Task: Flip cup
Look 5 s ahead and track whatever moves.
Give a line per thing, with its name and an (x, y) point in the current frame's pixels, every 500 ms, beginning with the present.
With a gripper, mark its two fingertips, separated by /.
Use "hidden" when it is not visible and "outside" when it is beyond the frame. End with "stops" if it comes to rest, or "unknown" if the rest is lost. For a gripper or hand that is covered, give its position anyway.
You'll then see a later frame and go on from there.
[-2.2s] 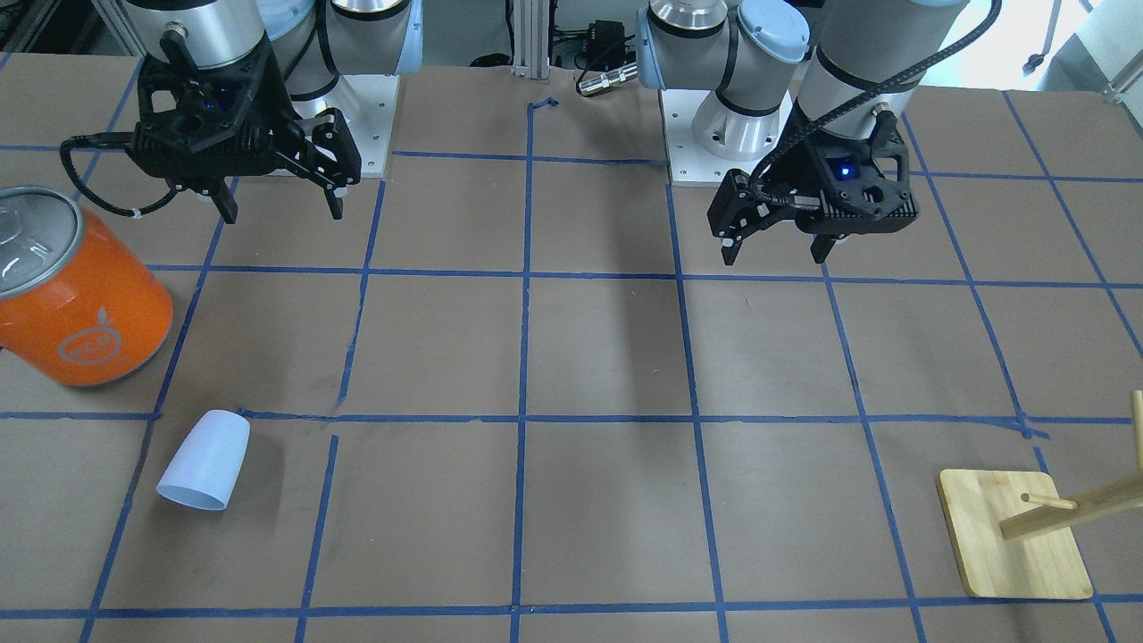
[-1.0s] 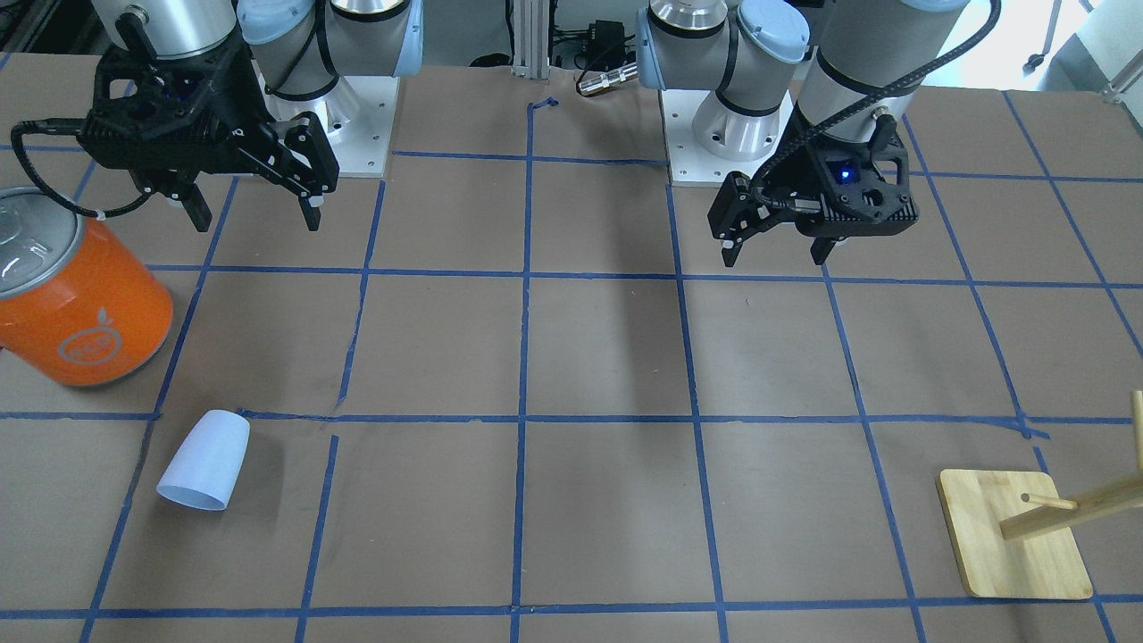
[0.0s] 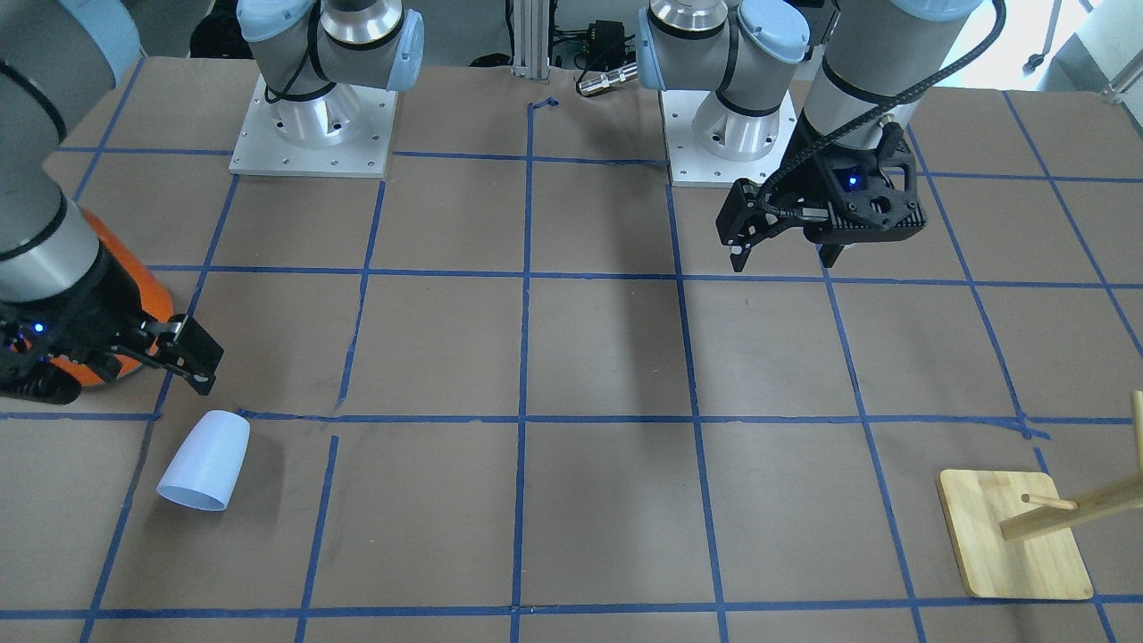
light blue cup: (204, 459) (204, 459) (204, 459) (204, 459) (204, 459) (203, 459) (203, 458) (220, 453) (332, 426) (443, 399) (492, 400)
robot's left gripper: (819, 261)/(739, 266) (818, 262)/(737, 266) (818, 262)/(737, 266) (820, 263)/(739, 268) (824, 261)/(744, 267) (822, 260)/(742, 265) (823, 258)/(742, 264) (825, 258)/(744, 264) (830, 260)/(748, 263) (857, 266)/(777, 269) (886, 269)/(808, 277)
robot's right gripper: (205, 391)/(118, 380) (212, 470)/(133, 456) (238, 476)/(165, 465) (243, 476)/(172, 466) (250, 470)/(181, 463) (245, 480)/(175, 477) (243, 486)/(176, 488) (243, 482)/(177, 490) (362, 444)/(292, 470) (494, 388)/(443, 427) (525, 375)/(501, 426)

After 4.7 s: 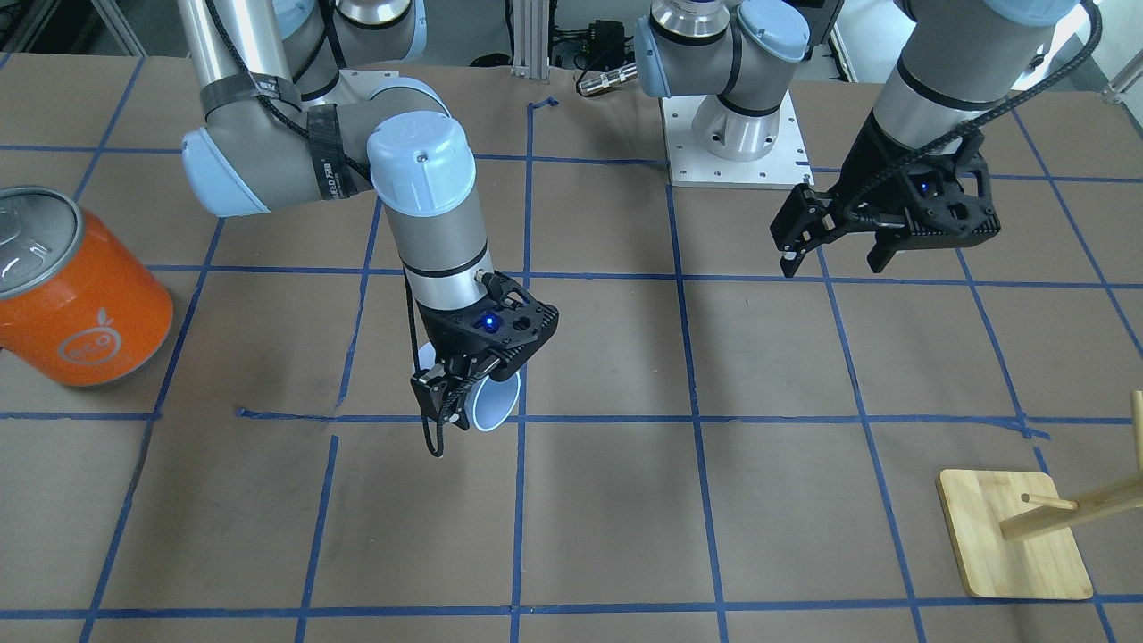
light blue cup: (477, 391) (498, 404) (519, 417) (540, 425) (552, 426) (557, 425) stops
robot's left gripper: (867, 267)/(788, 271) (890, 270)/(812, 278) (892, 270)/(815, 279) (890, 271)/(813, 280) (888, 270)/(812, 278) (886, 269)/(810, 277) (850, 302)/(779, 307) (751, 378)/(691, 376) (667, 417)/(607, 413) (622, 432)/(564, 426) (600, 431)/(545, 425)
robot's right gripper: (508, 380)/(464, 423) (527, 378)/(510, 431) (553, 396)/(552, 448) (574, 403)/(576, 454) (573, 396)/(575, 456) (550, 385)/(543, 448) (465, 324)/(418, 387) (359, 240)/(276, 289) (263, 208)/(162, 238) (253, 194)/(153, 202) (296, 196)/(200, 198)

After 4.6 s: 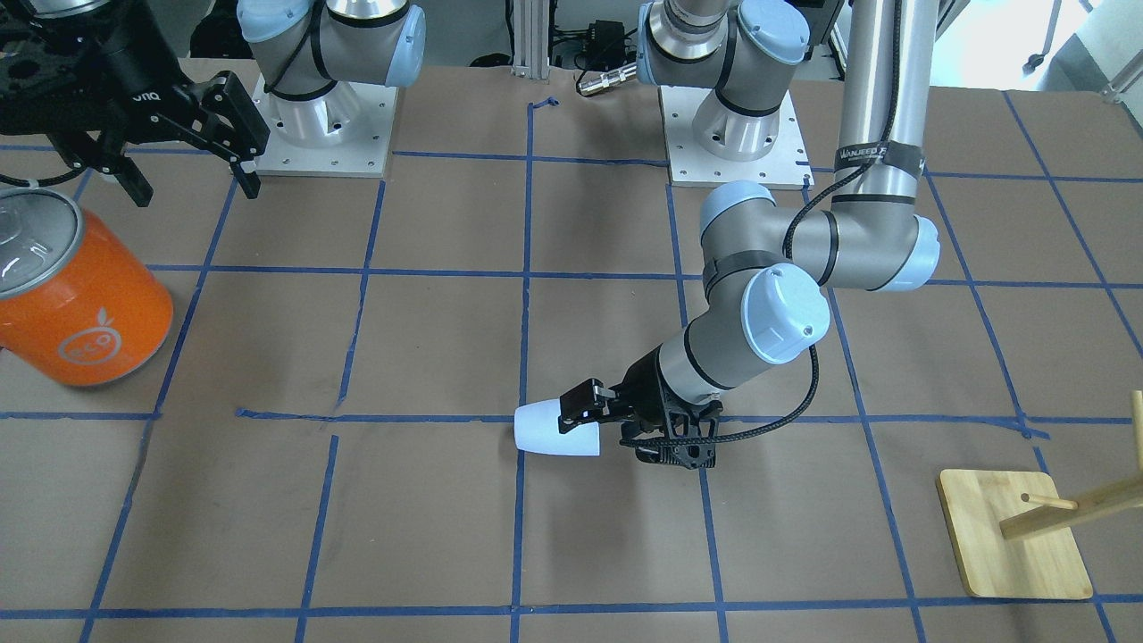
light blue cup: (557, 425) (562, 431) (568, 437) (597, 448) (693, 475) (789, 502) (834, 517) (828, 518) (819, 514) (816, 507) (814, 501)
robot's left gripper: (616, 433)/(559, 427) (594, 430)/(542, 424) (575, 431)/(550, 430) (581, 453)/(577, 453) (634, 466)/(630, 467) (745, 493)/(741, 493) (810, 516)/(806, 516) (805, 524)/(801, 524) (800, 518)/(793, 518) (835, 480)/(775, 479) (881, 339)/(793, 343)
robot's right gripper: (261, 194)/(163, 199) (302, 197)/(206, 199) (304, 214)/(210, 216) (303, 220)/(208, 220) (303, 216)/(208, 217) (307, 223)/(214, 221) (308, 230)/(216, 229) (300, 236)/(205, 236) (291, 232)/(195, 229) (282, 223)/(182, 219) (278, 230)/(178, 225)

